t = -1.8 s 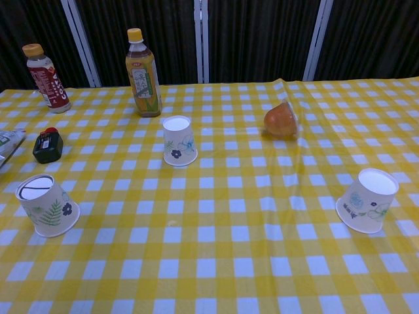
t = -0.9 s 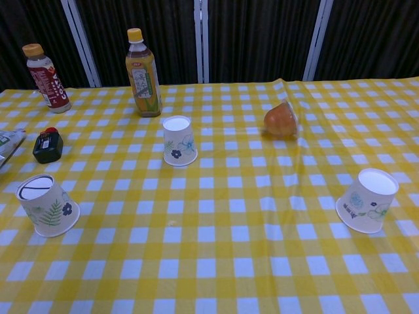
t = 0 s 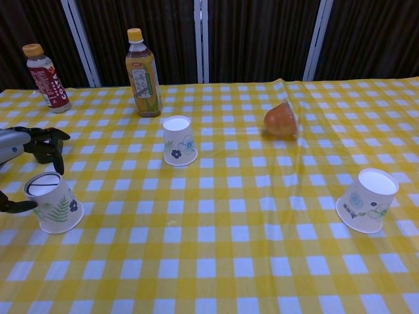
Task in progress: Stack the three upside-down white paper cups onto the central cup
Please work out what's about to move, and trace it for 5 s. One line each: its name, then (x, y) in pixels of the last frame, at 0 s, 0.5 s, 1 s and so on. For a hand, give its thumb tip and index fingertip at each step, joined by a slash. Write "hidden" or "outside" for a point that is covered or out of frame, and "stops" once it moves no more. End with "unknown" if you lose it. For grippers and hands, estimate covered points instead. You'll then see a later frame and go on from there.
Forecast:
white paper cup with black line: (54, 203) (62, 178) (125, 123) (167, 106) (180, 126) (181, 136) stops
white floral paper cup: (367, 201) (367, 201) (367, 201) (367, 201) (367, 201) (367, 201) (367, 201) (367, 201) (367, 201) (367, 201) (355, 188)
left robot hand: (37, 204)/(62, 174) (44, 178)/(67, 150) (112, 121)/(126, 94) (158, 103)/(171, 78) (161, 118)/(182, 72) outside outside outside outside outside outside
right robot hand: outside outside outside outside outside outside outside (401, 178)/(369, 130) (384, 194)/(353, 151) (380, 199)/(357, 166) (366, 186)/(348, 159)

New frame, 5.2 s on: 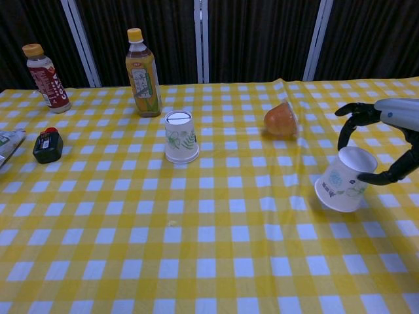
white floral paper cup: (346, 180) (269, 163) (235, 171) (223, 177) (221, 178) (221, 178) (221, 178) (221, 178) (221, 178) (221, 175) (210, 150)
left robot hand: outside outside outside outside outside outside (107, 126)/(147, 77) (154, 141)/(196, 98) (192, 160)/(231, 127) (205, 170)/(236, 145) (198, 146)/(220, 125)
right robot hand: (357, 177)/(340, 150) (279, 160)/(264, 133) (243, 167)/(230, 136) (238, 172)/(219, 128) (304, 164)/(278, 99) outside outside outside outside outside outside

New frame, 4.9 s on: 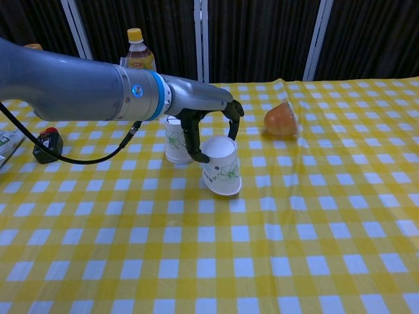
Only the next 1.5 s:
white floral paper cup: (221, 166) (170, 90) (170, 98) (176, 118)
left robot hand: (209, 161)/(231, 141) (154, 86)/(175, 60) (155, 94)/(172, 70) (148, 112)/(174, 72)

